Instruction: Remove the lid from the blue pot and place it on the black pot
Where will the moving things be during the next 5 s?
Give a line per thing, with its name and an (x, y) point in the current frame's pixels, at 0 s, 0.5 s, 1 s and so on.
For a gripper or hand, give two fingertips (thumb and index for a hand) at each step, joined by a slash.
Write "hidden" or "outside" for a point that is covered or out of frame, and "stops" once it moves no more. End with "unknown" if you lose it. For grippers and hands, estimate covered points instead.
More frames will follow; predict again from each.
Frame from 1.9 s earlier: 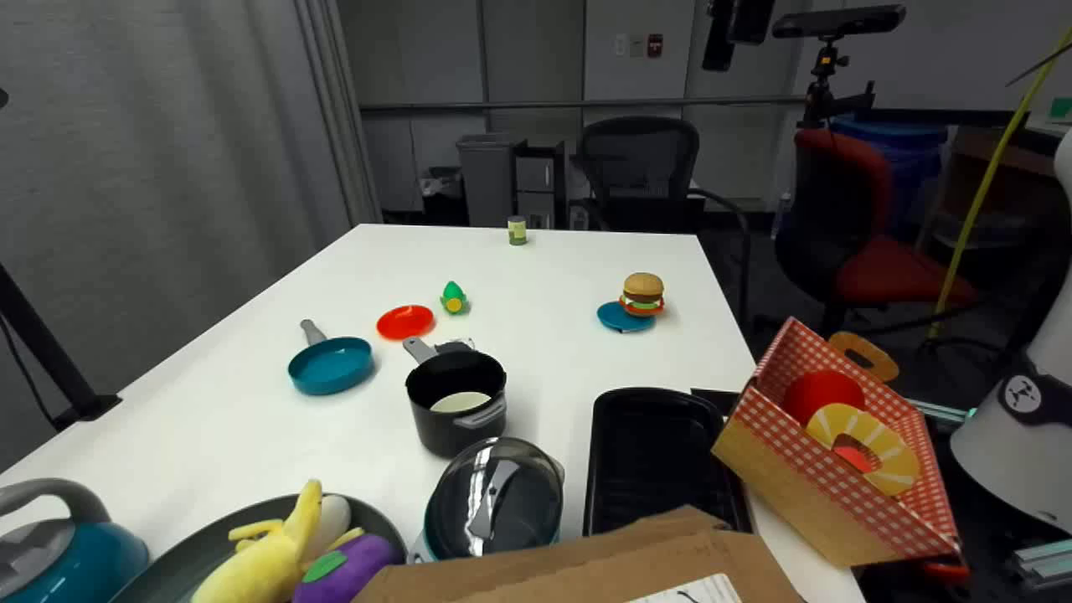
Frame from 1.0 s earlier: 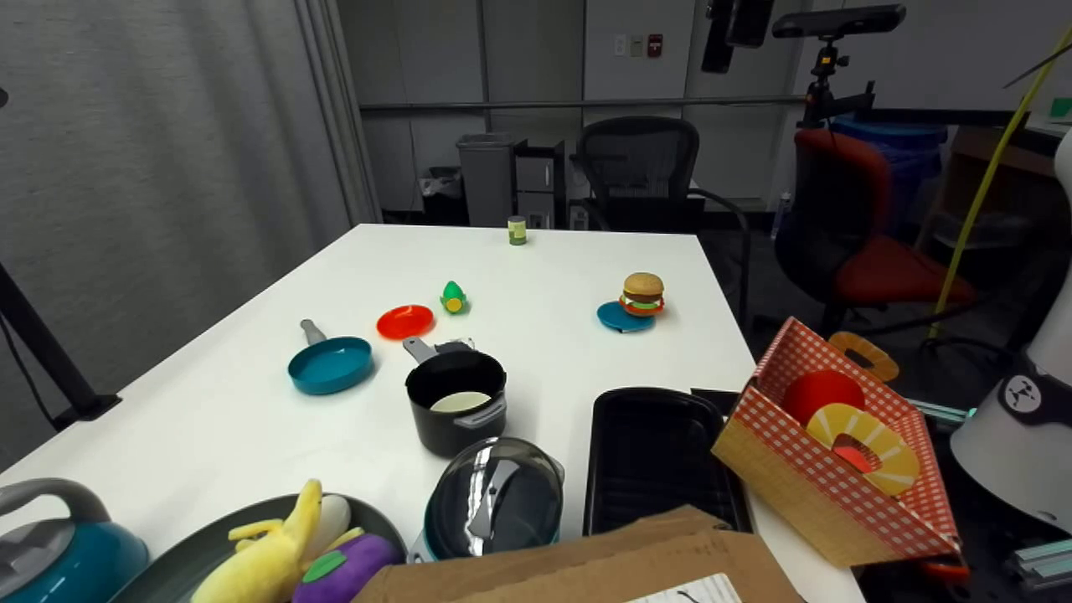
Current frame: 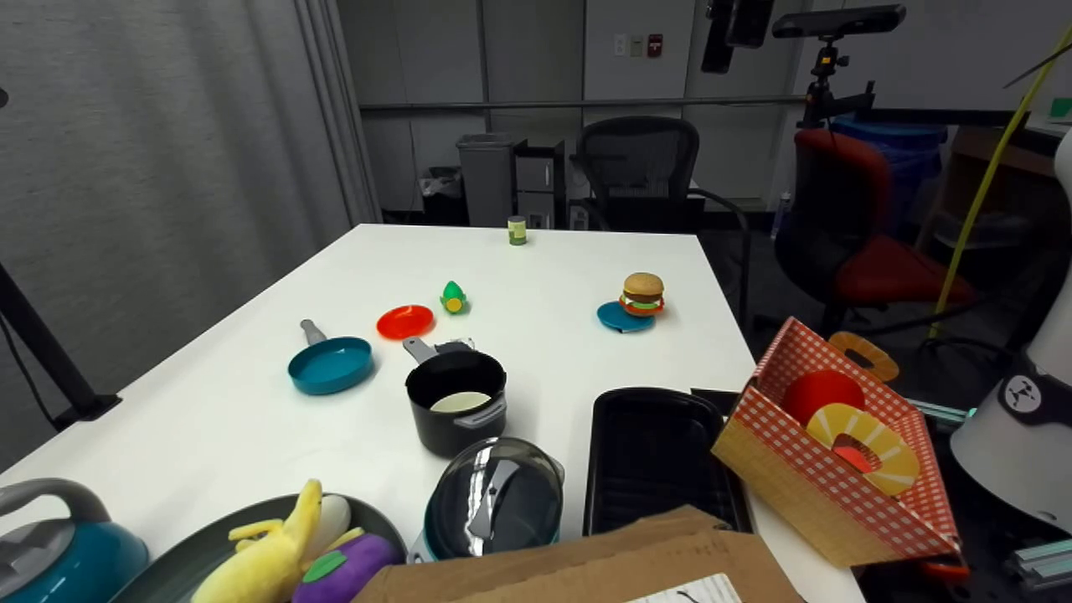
white VR controller: hidden hidden (1034, 41) (1018, 54) (1007, 70) (981, 93) (949, 125) (917, 157) (899, 166) (890, 174) (889, 179)
human hand on the left: outside outside (1042, 34)/(1000, 46) (1024, 45)/(978, 50) (1016, 61)/(970, 70) (989, 90)/(949, 103) (955, 121)/(920, 133) (921, 149)/(888, 154) (902, 157)/(870, 159) (893, 163)/(860, 165) (891, 169)/(859, 174)
human hand on the right: outside outside outside outside outside outside outside (1042, 108)/(1025, 121) (1022, 138)/(1006, 151) (1007, 149)/(991, 163) (1000, 151)/(982, 164)
gripper: (713, 71)/(740, 49) (713, 71)/(740, 49) (713, 71)/(740, 49) (713, 71)/(740, 49) (713, 71)/(740, 49) (710, 84)/(734, 67) (682, 128)/(702, 126) (662, 211)/(694, 227) (636, 279)/(685, 306) (565, 295)/(622, 327) (559, 332)/(631, 360)

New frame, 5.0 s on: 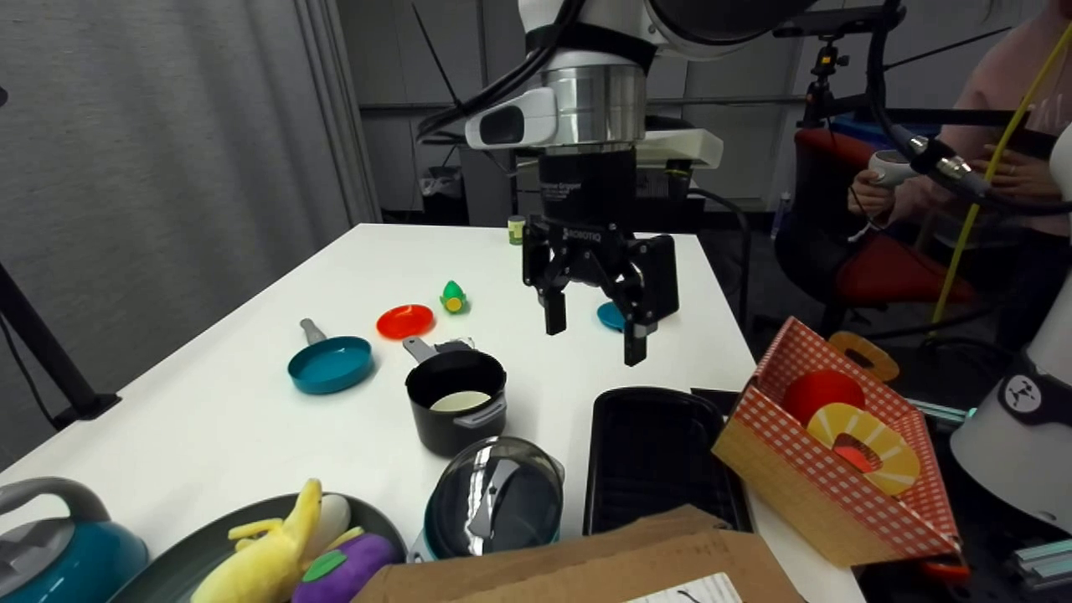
white VR controller: (889, 179) (929, 173) (950, 175) (986, 179) (1022, 180) (1015, 179) (1014, 180) (1019, 188) (1023, 187) (1017, 179) (1015, 181)
human hand on the left: (891, 169)/(859, 174) (929, 164)/(895, 179) (951, 166)/(918, 181) (988, 169)/(972, 183) (1024, 167)/(1038, 182) (1014, 162)/(1028, 177) (1006, 163)/(1017, 178) (1017, 173)/(1017, 198) (1021, 173)/(1023, 198) (1015, 166)/(1028, 189) (1015, 168)/(1028, 189)
human hand on the right: (1000, 151)/(982, 164) (1006, 151)/(989, 164) (1018, 155)/(1002, 169) (1027, 157)/(1010, 173) outside outside outside outside (1042, 198)/(1027, 213) (1039, 191)/(1022, 206) (1039, 189)/(1022, 204)
gripper: (559, 332)/(631, 360) (578, 379)/(666, 405) (578, 379)/(667, 405) (561, 388)/(645, 423) (506, 431)/(586, 484) (474, 460)/(554, 522) (462, 449)/(540, 510) (467, 440)/(540, 494) (475, 460)/(551, 509) (471, 467)/(551, 515) (464, 485)/(544, 532)

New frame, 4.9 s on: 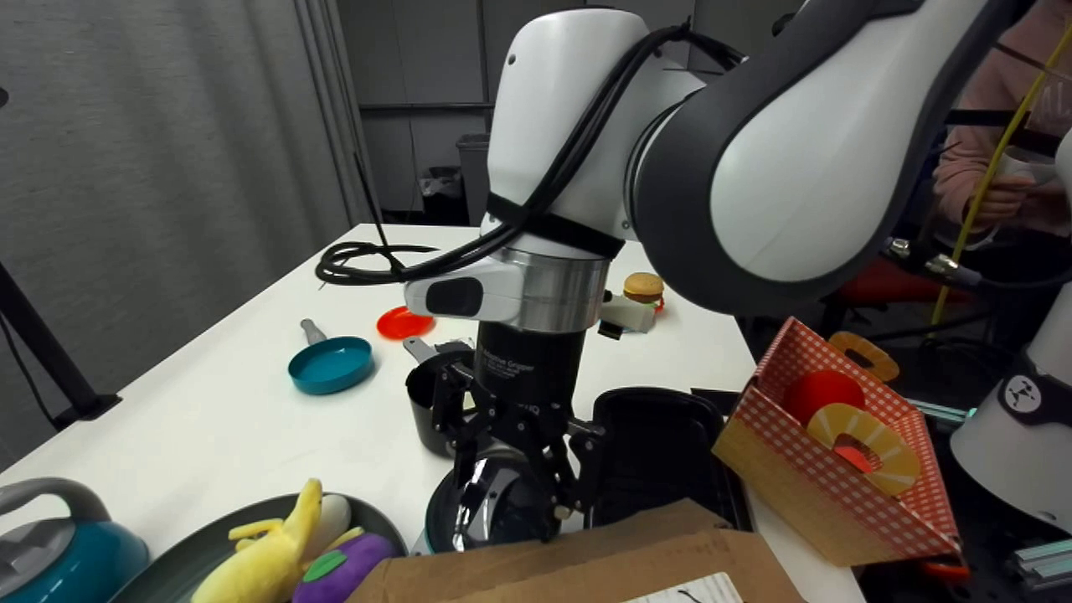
glass pot lid with gray handle: (492, 508) (492, 508) (492, 508) (494, 504) (478, 488) (450, 453) (427, 389) (437, 357) (453, 346) (471, 357) (505, 373)
white VR controller: (1015, 181) (1018, 181) (1017, 179) (1017, 179) (1001, 167) (986, 157) (982, 157) (990, 163) (1001, 173) stops
human hand on the left: (1015, 168)/(1028, 189) (1017, 168)/(1028, 189) (1015, 166)/(1025, 183) (1015, 166)/(1024, 183) (1001, 152)/(992, 163) (987, 142)/(966, 149) (983, 142)/(960, 152) (991, 150)/(964, 159) (1003, 161)/(973, 169) stops
human hand on the right: (1039, 189)/(1022, 204) (1039, 188)/(1022, 203) (1039, 184)/(1022, 198) (1039, 183)/(1020, 196) (1037, 173)/(1018, 186) (1031, 164)/(1011, 176) (1027, 164)/(1007, 176) (1028, 166)/(1009, 179) (1034, 171)/(1017, 185) stops
gripper: (465, 483)/(544, 530) (470, 498)/(533, 536) (471, 495)/(521, 526) (481, 500)/(494, 508) (472, 489)/(484, 497) (434, 439)/(443, 447) (412, 375)/(417, 384) (422, 336)/(425, 344) (438, 328)/(440, 336) (459, 348)/(462, 355) (463, 348)/(471, 368)

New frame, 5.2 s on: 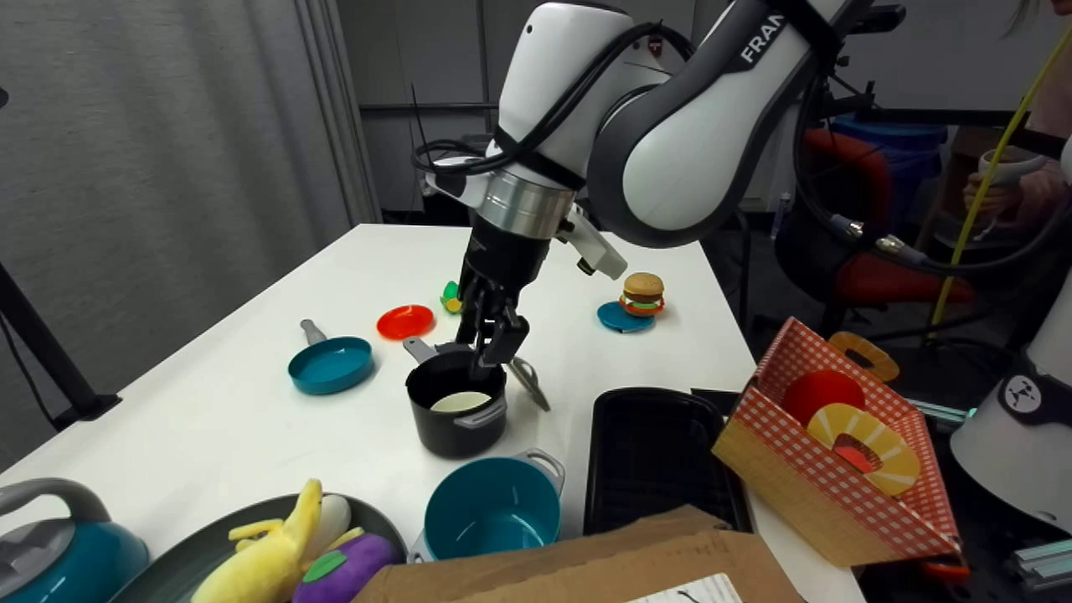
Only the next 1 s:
glass pot lid with gray handle: (524, 380) (551, 397) (551, 397)

